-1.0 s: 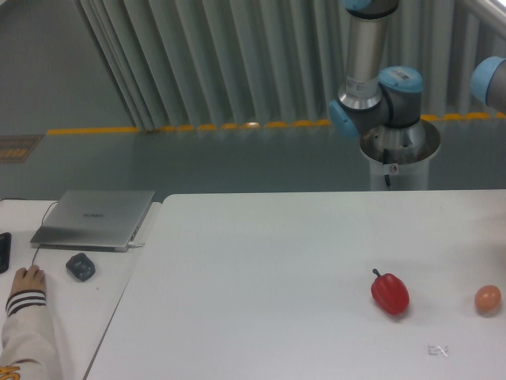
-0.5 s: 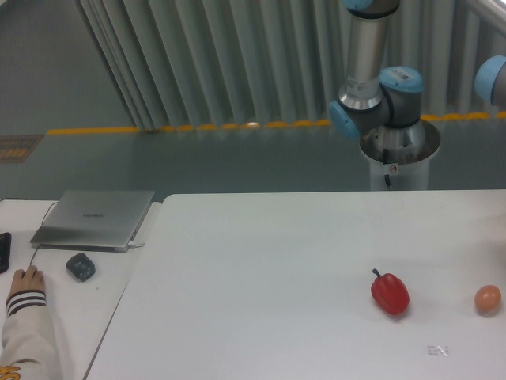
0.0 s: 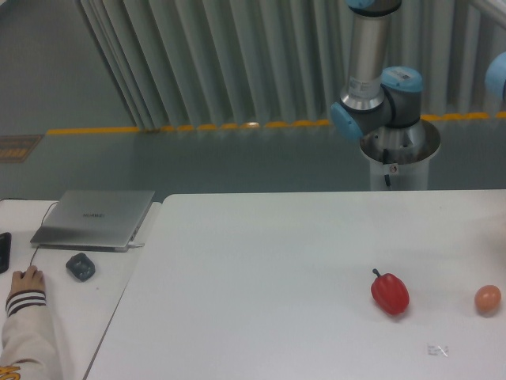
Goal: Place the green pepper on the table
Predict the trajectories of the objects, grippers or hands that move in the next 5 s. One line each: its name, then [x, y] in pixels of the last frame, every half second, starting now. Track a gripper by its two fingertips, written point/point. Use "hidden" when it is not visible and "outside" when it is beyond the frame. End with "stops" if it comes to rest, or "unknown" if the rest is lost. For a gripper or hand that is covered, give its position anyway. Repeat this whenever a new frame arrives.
gripper: outside outside outside outside outside outside outside outside outside outside [504, 278]/[478, 261]

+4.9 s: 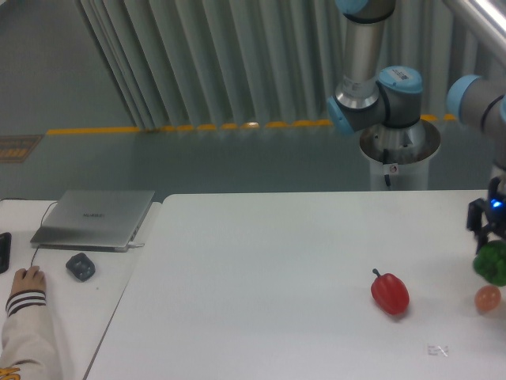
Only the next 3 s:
green bell pepper: [497, 264] [484, 284] [471, 304] [460, 320] stops
gripper: outside/[481, 256] [471, 314]/[445, 296] [474, 323]/[435, 296] [487, 303]/[446, 278] outside outside outside

